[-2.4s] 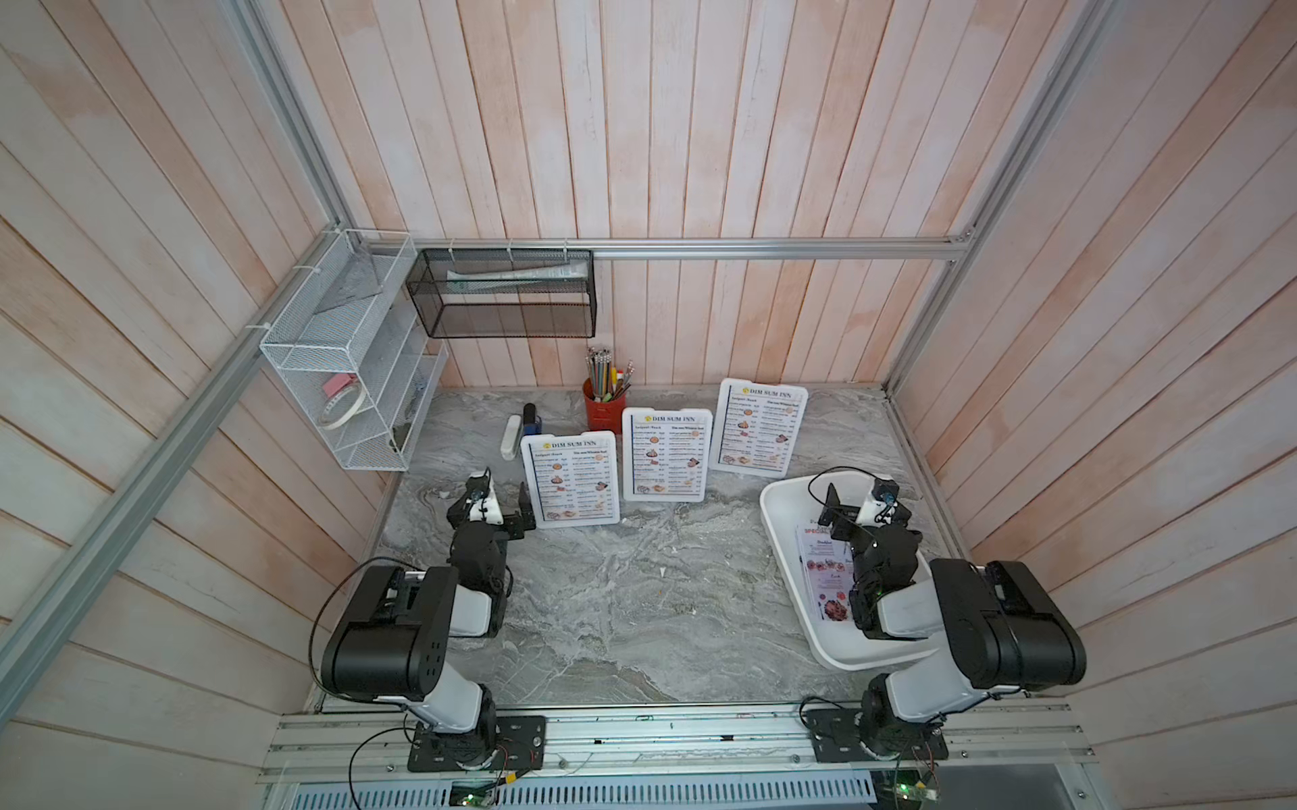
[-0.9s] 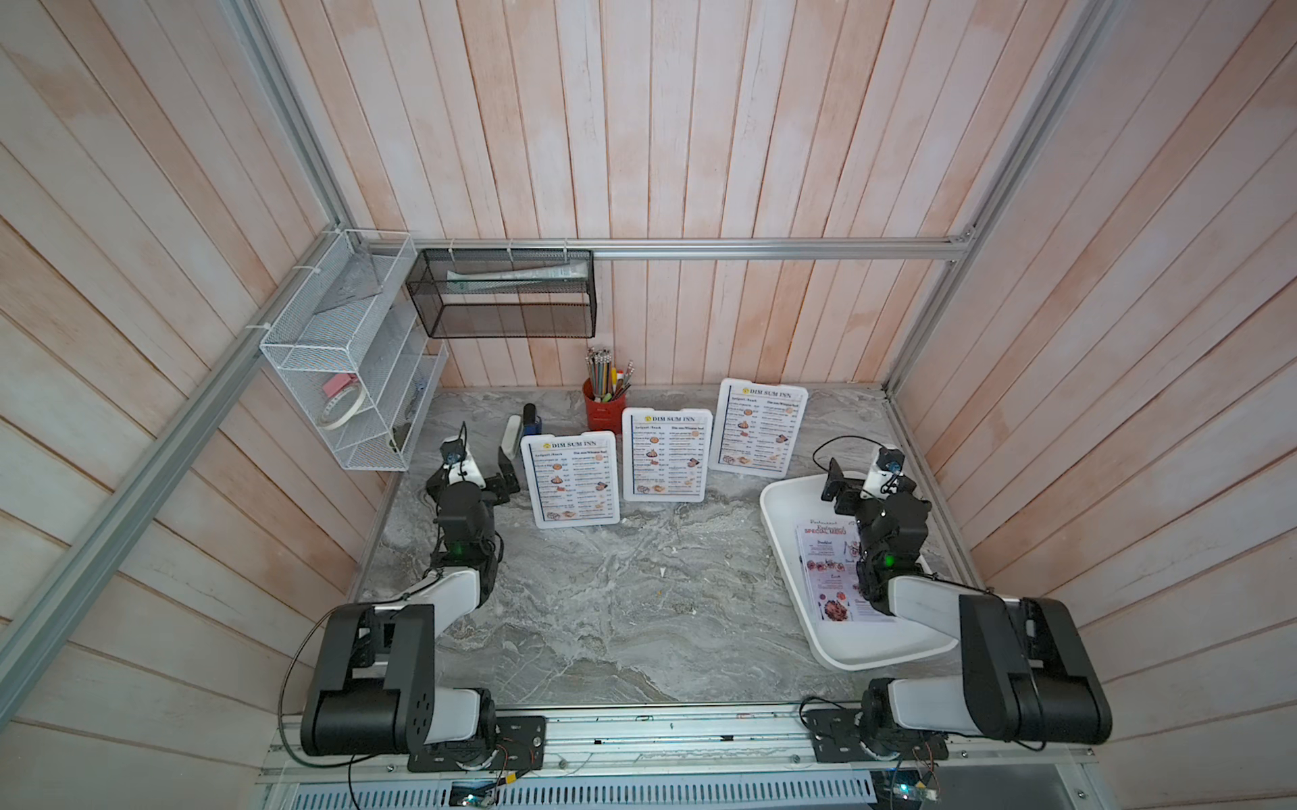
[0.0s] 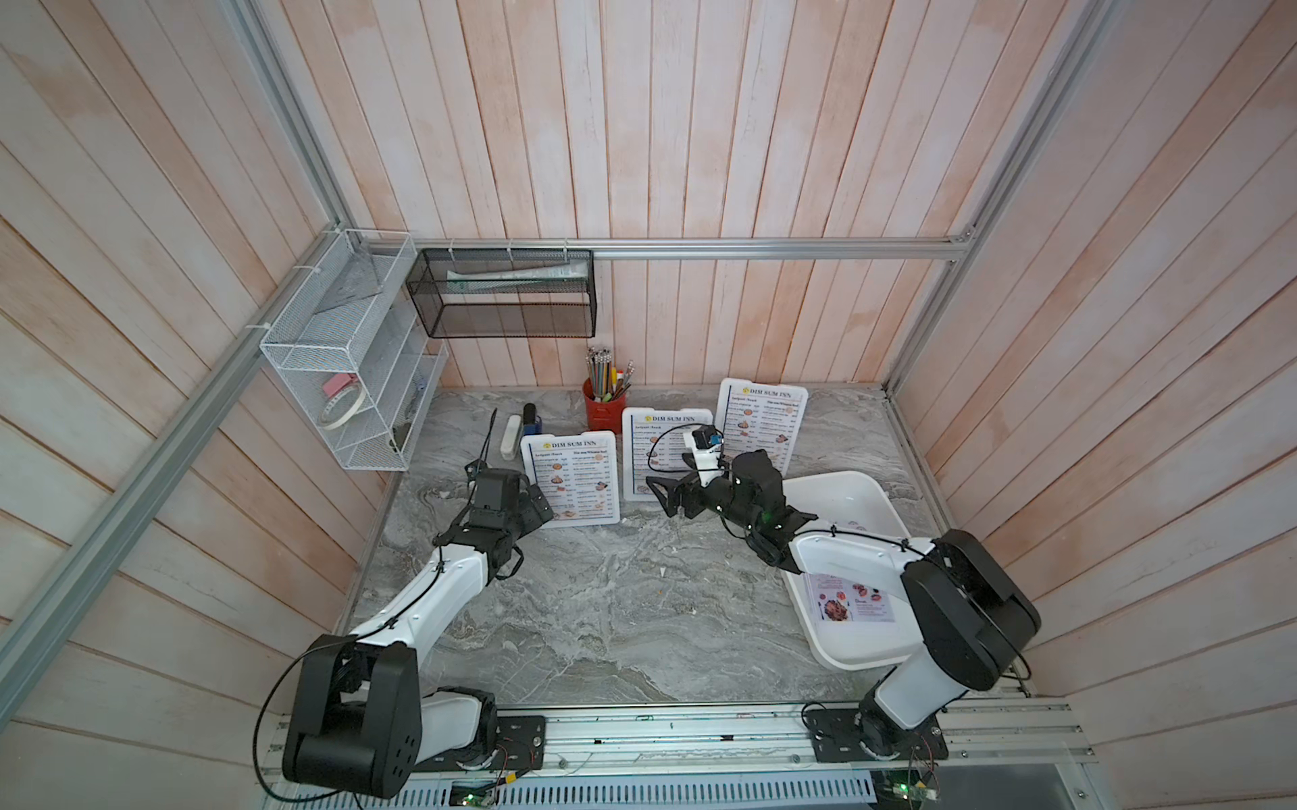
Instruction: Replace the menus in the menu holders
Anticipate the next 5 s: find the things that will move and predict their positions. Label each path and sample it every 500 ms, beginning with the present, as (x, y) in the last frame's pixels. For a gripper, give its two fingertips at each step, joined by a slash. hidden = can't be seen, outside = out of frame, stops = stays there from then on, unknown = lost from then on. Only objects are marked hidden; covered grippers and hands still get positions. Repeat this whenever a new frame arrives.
white menu holder: (571, 480) (574, 476) (576, 474) (577, 475) (577, 478) (573, 488) (586, 516) (612, 518) stops
dim sum menu sheet: (571, 478) (574, 474) (575, 472) (572, 473) (571, 476) (568, 486) (582, 514) (606, 516) stops
robot's left gripper: (496, 523)/(539, 499) (501, 495)/(541, 472) (519, 493)/(560, 474) (498, 493)/(541, 472) (490, 492)/(535, 469) (486, 495)/(531, 473) (509, 494)/(556, 477) (565, 505)/(610, 494) (544, 502)/(591, 491) (507, 495)/(555, 478) (518, 515)/(566, 501)
robot's right gripper: (648, 479)/(682, 457) (616, 473)/(647, 453) (590, 488)/(614, 467) (583, 482)/(600, 467) (591, 464)/(599, 459) (592, 464)/(596, 462) (609, 491)/(613, 489) (637, 516)/(646, 511) (631, 487)/(648, 477) (623, 460)/(635, 454) (618, 469)/(625, 465)

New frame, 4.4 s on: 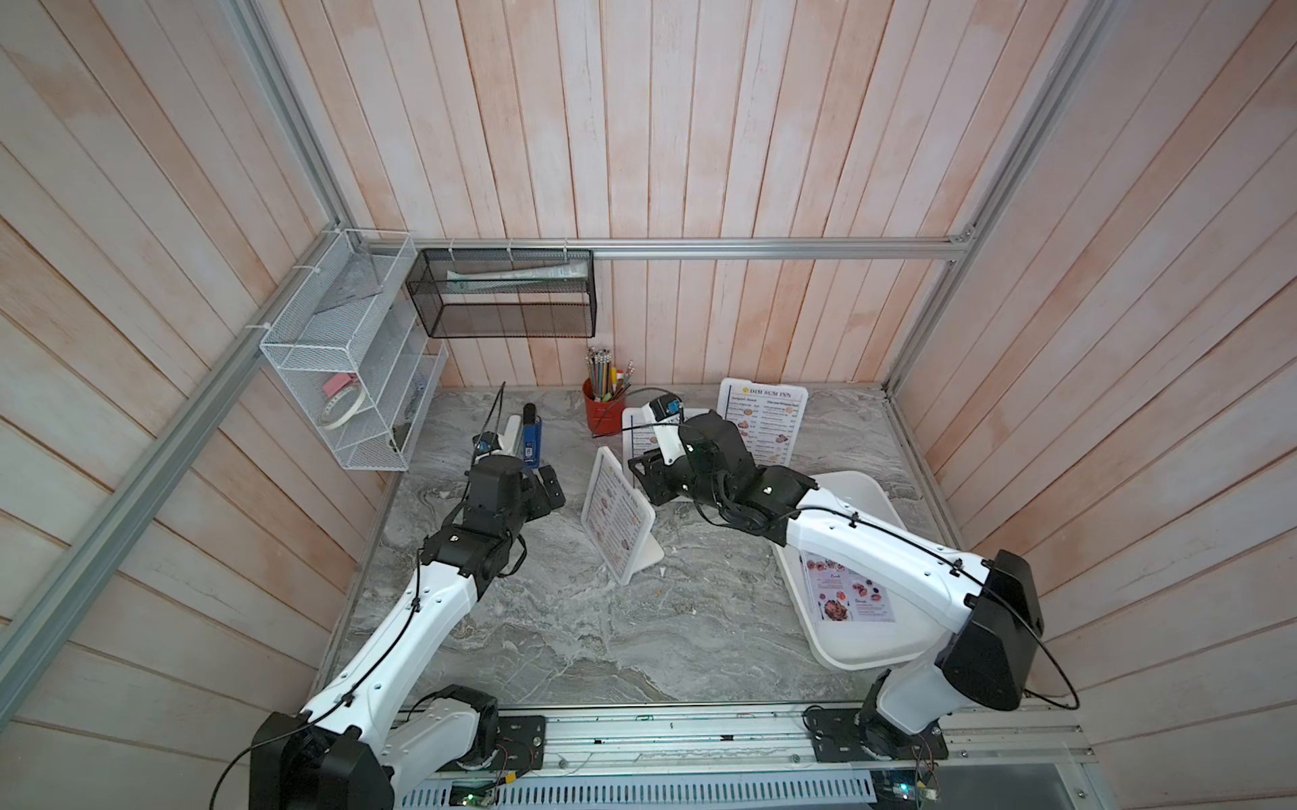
robot's left gripper: (505, 491)/(554, 474) (517, 516)/(565, 501) stops
robot's right gripper: (629, 464)/(644, 457) (615, 467)/(624, 463) (620, 472)/(626, 470) stops

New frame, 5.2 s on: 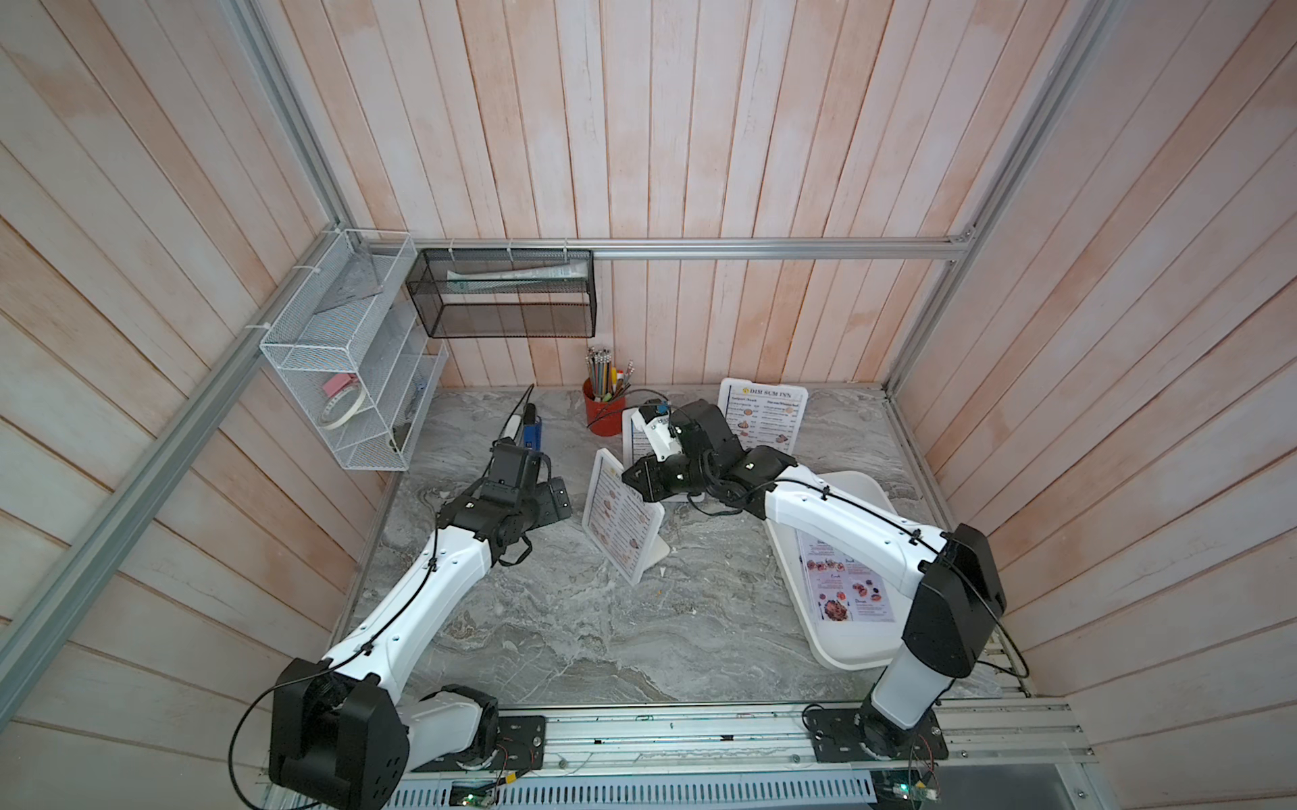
dim sum menu sheet: (622, 514) (622, 514) (622, 514) (622, 514) (622, 513) (624, 511) (647, 455) (715, 495) (725, 550) (706, 576) (697, 587)
robot's left gripper: (510, 512)/(561, 497) (510, 512)/(560, 497) (510, 512)/(561, 497) (510, 512)/(561, 497) (510, 512)/(561, 497) (510, 512)/(560, 497) (505, 499)/(556, 483) (497, 487)/(549, 471) (497, 481)/(549, 465) (500, 481)/(552, 465) (529, 500)/(582, 492)
robot's right gripper: (623, 477)/(627, 476) (625, 479)/(626, 479) (626, 478)/(627, 478) (625, 479)/(626, 478) (623, 473)/(626, 473) (625, 472)/(625, 472) (654, 419)/(655, 419) (781, 430)/(781, 430) (707, 533)/(707, 533) (732, 526)/(732, 526) (729, 489)/(748, 483)

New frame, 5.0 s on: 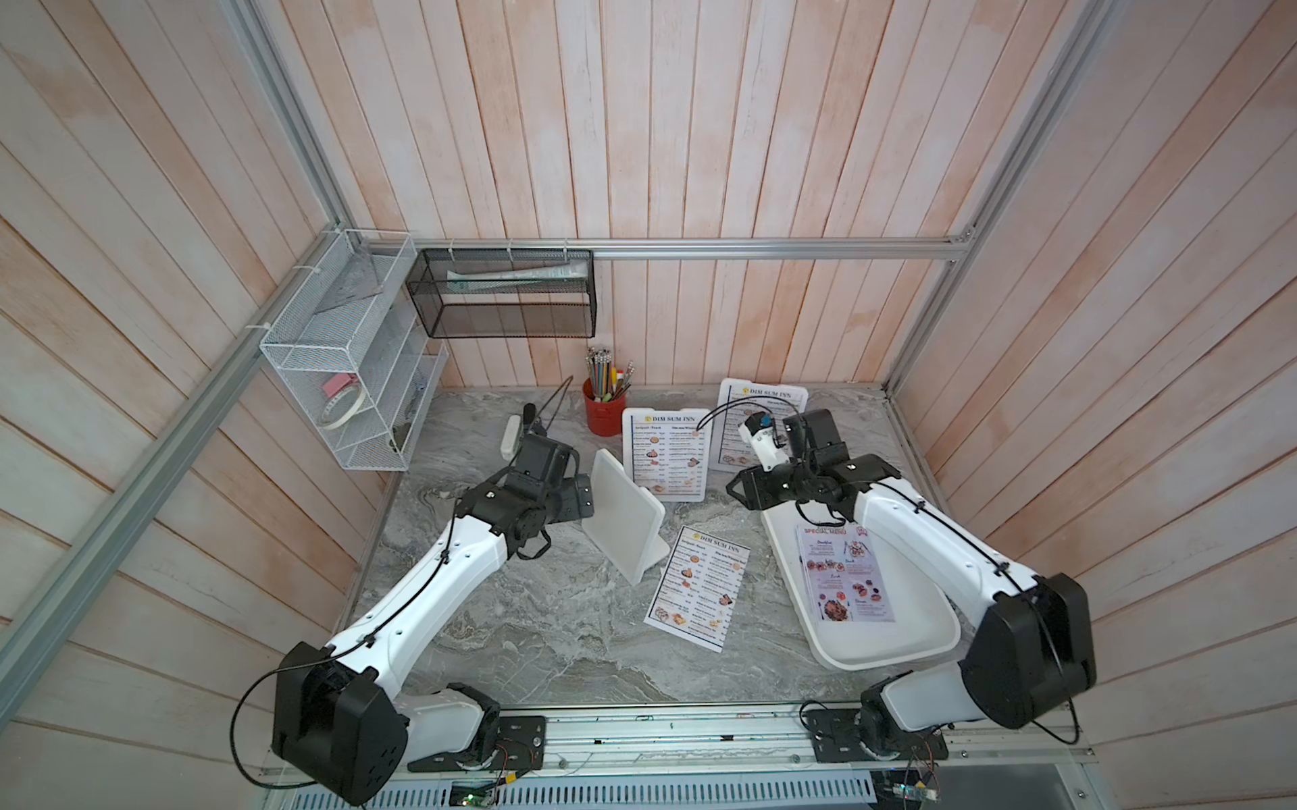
pink menu sheet: (843, 571) (843, 571) (843, 571) (835, 574) (827, 577) (824, 580) (828, 581) (821, 575) stops
robot's left gripper: (529, 500)/(582, 492) (622, 571)/(673, 584) (727, 565)/(779, 581) (748, 556)/(791, 565) (771, 554)/(799, 559) (771, 550)/(798, 554) (779, 555)/(805, 559) (777, 546)/(799, 549) (777, 544)/(792, 546) (787, 556)/(801, 559) (778, 575)/(792, 577)
robot's right gripper: (729, 489)/(748, 483) (844, 529)/(882, 548) (843, 539)/(877, 561) (824, 539)/(847, 556) (817, 548)/(837, 563) (821, 540)/(850, 562) (840, 547)/(871, 570) (824, 548)/(844, 566) stops

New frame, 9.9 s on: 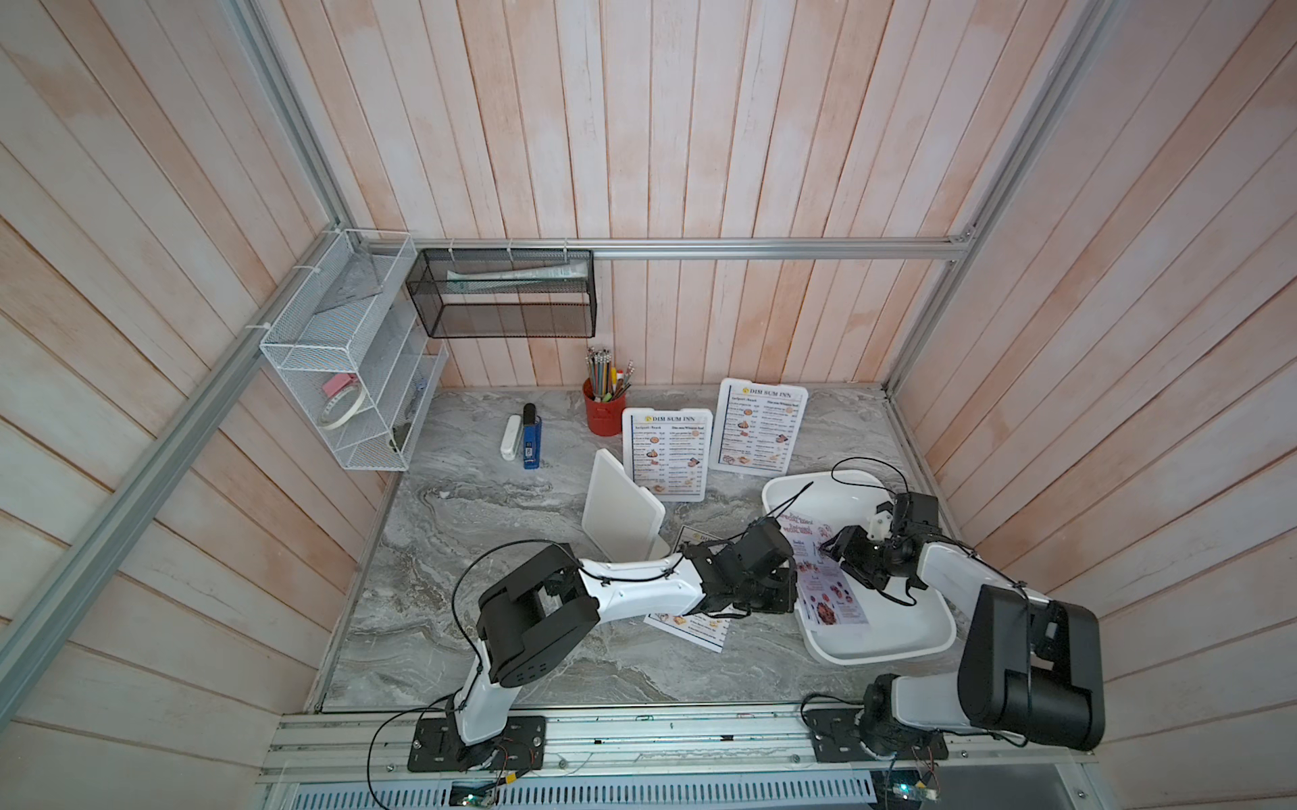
pink menu sheet: (821, 571) (819, 569) (816, 566) (812, 563) (818, 571) (825, 580) (829, 585) (833, 585) (819, 569) (776, 505) (722, 451)
pink menu sheet: hidden hidden (831, 575) (831, 576) (832, 580) (832, 585) (833, 587) (835, 586) (848, 584) stops
robot's left gripper: (795, 599)/(796, 599) (797, 594)/(797, 594) (785, 587)/(785, 587) (774, 584)/(774, 584) (769, 587)/(775, 587) (769, 583)/(797, 583) (791, 576)/(807, 576) (796, 580)/(797, 580) (797, 559)/(797, 559) (757, 473)/(757, 473) (685, 407)/(685, 406)
robot's right gripper: (822, 549)/(840, 566) (823, 546)/(844, 565) (830, 544)/(852, 564) (818, 521)/(839, 537) (803, 548)/(821, 564) (801, 546)/(818, 562) (802, 546)/(818, 562) (802, 545)/(820, 562) (834, 496)/(856, 516) (830, 477)/(848, 494) (766, 456)/(769, 464)

